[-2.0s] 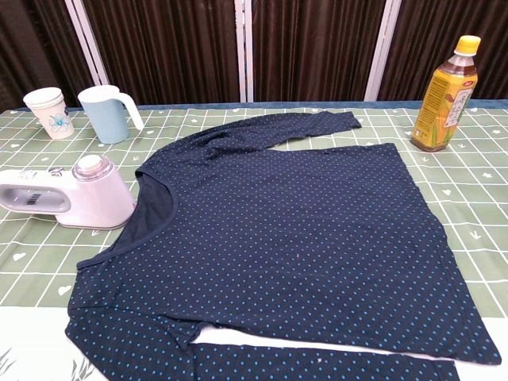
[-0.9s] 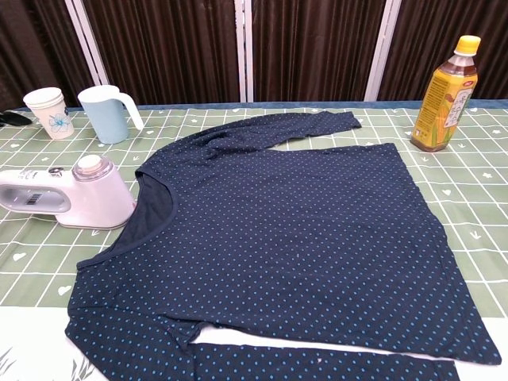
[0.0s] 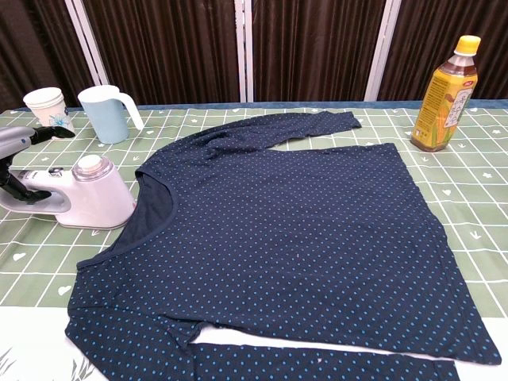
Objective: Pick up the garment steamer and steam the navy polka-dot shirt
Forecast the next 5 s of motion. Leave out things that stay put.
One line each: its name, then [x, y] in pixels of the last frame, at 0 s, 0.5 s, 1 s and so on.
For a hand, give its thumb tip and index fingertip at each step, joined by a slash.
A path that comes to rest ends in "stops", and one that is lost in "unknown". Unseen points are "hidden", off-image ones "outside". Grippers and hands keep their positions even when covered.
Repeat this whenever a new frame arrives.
pink garment steamer: [75, 195] [75, 195] [72, 193] [72, 187] [113, 171] [162, 211] [195, 244] [194, 249] [180, 247] [166, 245] [205, 264]
five-fingered robot hand: [52, 194]/[75, 135] [56, 193]/[76, 166] [57, 193]/[66, 167] [56, 184]/[68, 159] [95, 174]/[107, 144] [144, 208]/[160, 178] [177, 239]/[194, 212] [178, 248]/[194, 219] [163, 246]/[180, 217] [150, 244]/[167, 216] [187, 260]/[205, 231]

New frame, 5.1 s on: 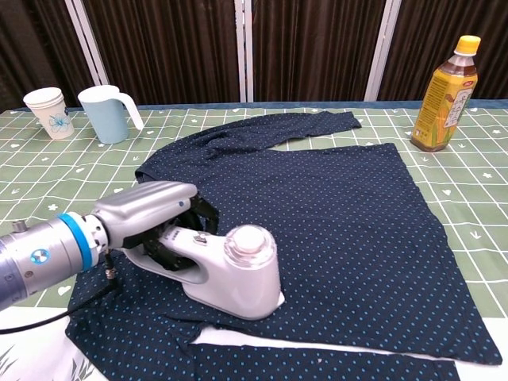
pink garment steamer: [215, 268] [217, 269] [189, 261] [158, 253] [181, 263] [210, 277] [180, 264] [152, 249] [168, 254] [194, 265] [180, 259]
five-fingered robot hand: [197, 264]/[215, 235] [200, 266]/[217, 237] [171, 259]/[189, 230] [140, 252]/[158, 224] [161, 261]/[181, 232] [190, 272]/[210, 243] [163, 261]/[181, 232] [135, 248]/[152, 220] [150, 253]/[169, 224] [176, 262]/[194, 233] [163, 257]/[180, 228]

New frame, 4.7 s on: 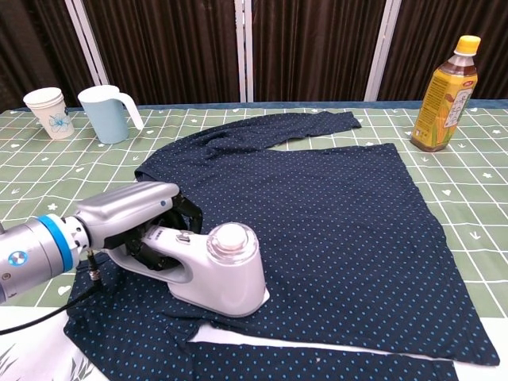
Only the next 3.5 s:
pink garment steamer: [198, 267] [168, 253] [138, 235] [114, 199] [83, 183] [64, 195] [62, 201] [62, 201]
five-fingered robot hand: [181, 263]/[199, 234] [151, 253]/[167, 224] [122, 237]/[138, 207] [100, 204]/[112, 173] [69, 188]/[77, 159] [48, 208]/[68, 151] outside outside

